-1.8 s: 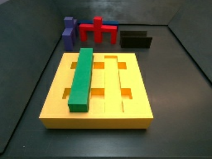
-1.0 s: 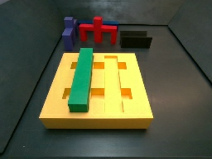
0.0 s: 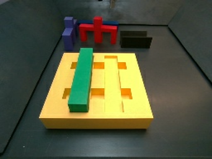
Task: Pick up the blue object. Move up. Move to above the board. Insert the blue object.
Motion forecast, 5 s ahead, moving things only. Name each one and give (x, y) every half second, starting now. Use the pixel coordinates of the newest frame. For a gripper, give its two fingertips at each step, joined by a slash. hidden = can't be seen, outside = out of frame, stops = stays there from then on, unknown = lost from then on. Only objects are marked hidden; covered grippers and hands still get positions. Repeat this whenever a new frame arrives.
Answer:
robot gripper: (112, 8)/(111, 1) (112, 9)/(111, 1) (109, 11)/(108, 3) (103, 15)/(103, 7) (101, 22)/(101, 14) (99, 25)/(99, 17) (98, 28)/(98, 19) (96, 30)/(96, 22) (96, 28)/(96, 23) stops

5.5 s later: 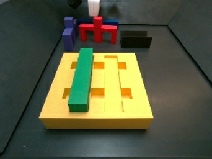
blue rectangular bar: (98, 24) (98, 24) (100, 18) hidden hidden hidden hidden hidden hidden hidden hidden
robot gripper: (95, 27)/(96, 23) (95, 27)/(96, 23) (97, 20)/(97, 16) outside outside outside outside outside outside outside outside

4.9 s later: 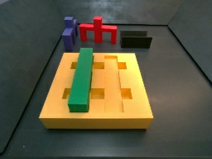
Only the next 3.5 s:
blue rectangular bar: hidden (113, 5) (115, 39) (115, 64) (118, 76) (117, 78) (116, 79) (114, 80)
robot gripper: outside outside (126, 37)/(102, 37) (125, 65)/(104, 64) (127, 76)/(108, 76) (125, 78)/(106, 78) (124, 79)/(106, 78) (123, 79)/(104, 79)

